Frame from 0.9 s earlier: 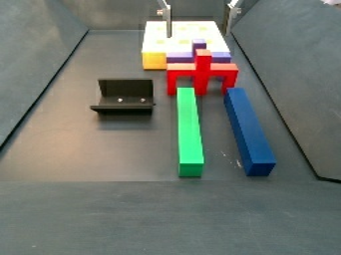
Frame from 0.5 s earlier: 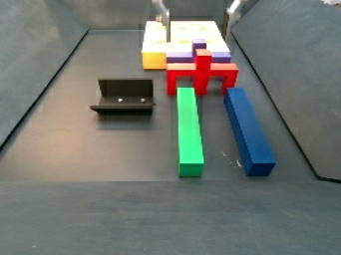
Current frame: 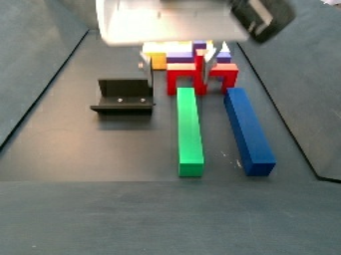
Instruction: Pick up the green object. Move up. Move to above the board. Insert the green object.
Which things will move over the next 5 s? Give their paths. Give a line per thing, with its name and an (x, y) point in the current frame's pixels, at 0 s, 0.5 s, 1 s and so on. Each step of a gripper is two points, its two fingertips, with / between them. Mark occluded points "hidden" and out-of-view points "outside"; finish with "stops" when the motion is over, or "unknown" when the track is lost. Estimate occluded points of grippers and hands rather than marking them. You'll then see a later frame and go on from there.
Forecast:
green rectangular bar: (189, 128) (189, 128) (185, 128) (182, 129) (178, 130) (174, 124) (175, 110) (176, 83) (180, 20) hidden hidden
gripper: (152, 81)/(201, 79) (161, 105)/(205, 106) (159, 120)/(202, 121) (172, 122)/(190, 123) (169, 124)/(188, 125) (167, 121)/(186, 122) (166, 118)/(185, 120) (167, 75)/(190, 76) outside outside outside

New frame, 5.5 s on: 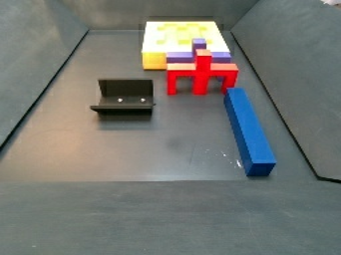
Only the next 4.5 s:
green rectangular bar: hidden hidden (195, 1) (197, 10) (198, 20) (198, 28) (198, 28) (198, 28) (201, 28) (198, 30)
gripper: outside outside outside (188, 3)/(201, 2) (190, 19)/(202, 18) (190, 26)/(202, 25) (190, 27)/(202, 26) (190, 27)/(202, 26) (193, 27)/(205, 25) (188, 29)/(201, 28)

